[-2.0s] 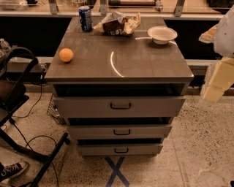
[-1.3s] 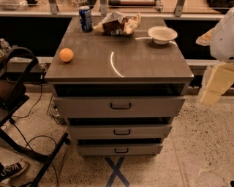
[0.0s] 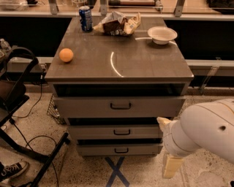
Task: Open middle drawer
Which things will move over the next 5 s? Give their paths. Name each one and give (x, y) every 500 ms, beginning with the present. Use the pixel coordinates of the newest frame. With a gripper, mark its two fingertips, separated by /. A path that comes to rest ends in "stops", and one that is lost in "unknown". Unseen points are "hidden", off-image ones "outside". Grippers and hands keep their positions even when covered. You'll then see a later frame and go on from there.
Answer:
robot gripper: (158, 119)/(167, 176) (154, 126)/(160, 181) (148, 131)/(152, 180) (141, 132)/(144, 178) (132, 132)/(136, 174) (127, 132)/(130, 171) (127, 131)/(129, 167) (125, 130)/(128, 166) (124, 130)/(127, 165) (120, 131)/(123, 163) (120, 137)/(121, 155)

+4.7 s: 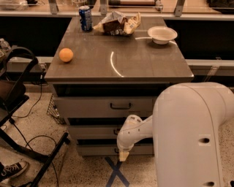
gray drawer with black handle: (120, 130) (120, 134) (120, 136) (120, 138) (121, 141) stops
robot gripper: (120, 132)/(122, 160) (119, 140)/(121, 152) (120, 144)/(121, 151) (121, 148)/(122, 155) (125, 158)/(125, 163) (132, 151)/(132, 156) (139, 144)/(139, 149) (144, 139)/(144, 144) (143, 138)/(143, 143) (140, 139)/(141, 144) (140, 140)/(140, 144)

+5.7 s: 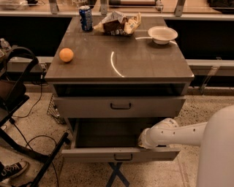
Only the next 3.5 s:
gray drawer with black handle: (121, 141) (121, 146) (121, 150) (121, 154) (121, 156) (121, 157) (121, 157) (121, 160)
robot gripper: (139, 141)/(140, 145) (143, 150)/(144, 155) (147, 159)/(148, 164) (150, 166)/(151, 172) (151, 170)/(152, 176) (152, 173)/(153, 179) (151, 171)/(153, 181) (150, 161)/(158, 185)

